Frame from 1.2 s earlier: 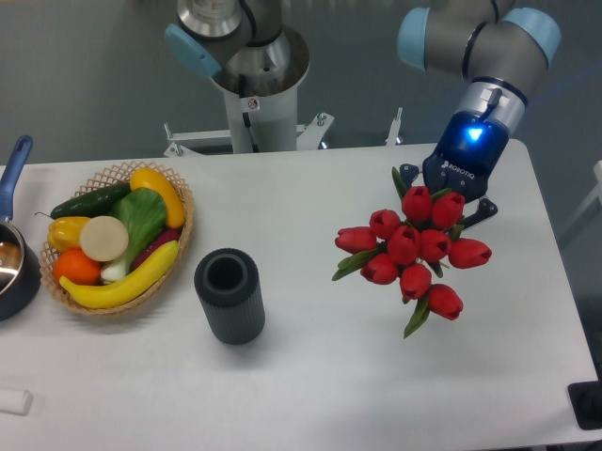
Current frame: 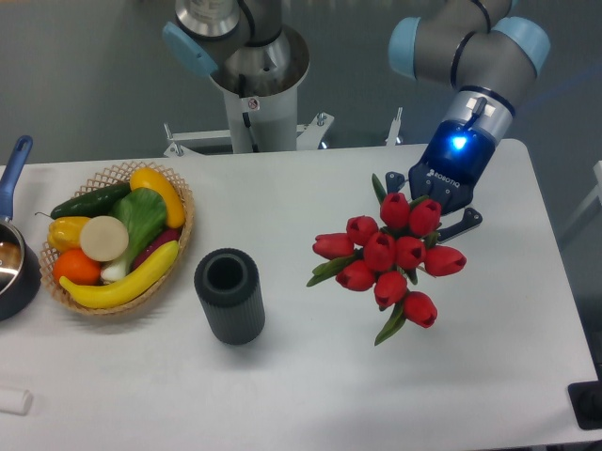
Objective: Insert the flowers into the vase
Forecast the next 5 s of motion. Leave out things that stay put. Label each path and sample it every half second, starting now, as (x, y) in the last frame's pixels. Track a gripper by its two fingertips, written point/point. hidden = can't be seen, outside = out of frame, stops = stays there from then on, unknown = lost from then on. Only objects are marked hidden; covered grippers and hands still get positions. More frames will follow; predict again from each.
red tulip bouquet: (390, 256) (373, 261) (335, 266) (279, 247) (246, 217) (227, 207) (208, 197) (196, 198) (188, 238) (185, 261) (176, 276)
gripper: (401, 262)/(392, 258) (400, 263)/(391, 258) (369, 273)/(361, 267) (307, 273)/(300, 267) (265, 239)/(257, 232) (227, 216)/(221, 208) (213, 209)/(206, 201) (218, 229)/(212, 222) (214, 257)/(208, 249) (213, 271)/(207, 263) (215, 277)/(209, 268)

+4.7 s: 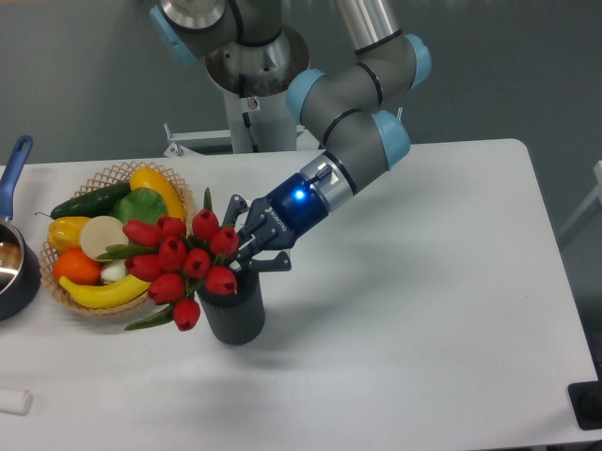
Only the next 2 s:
red tulip bouquet: (184, 268) (171, 280) (200, 277) stops
gripper: (213, 275)/(207, 267) (218, 280)/(208, 266) (233, 288)/(208, 254) (269, 284)/(230, 241) (350, 270)/(304, 238)

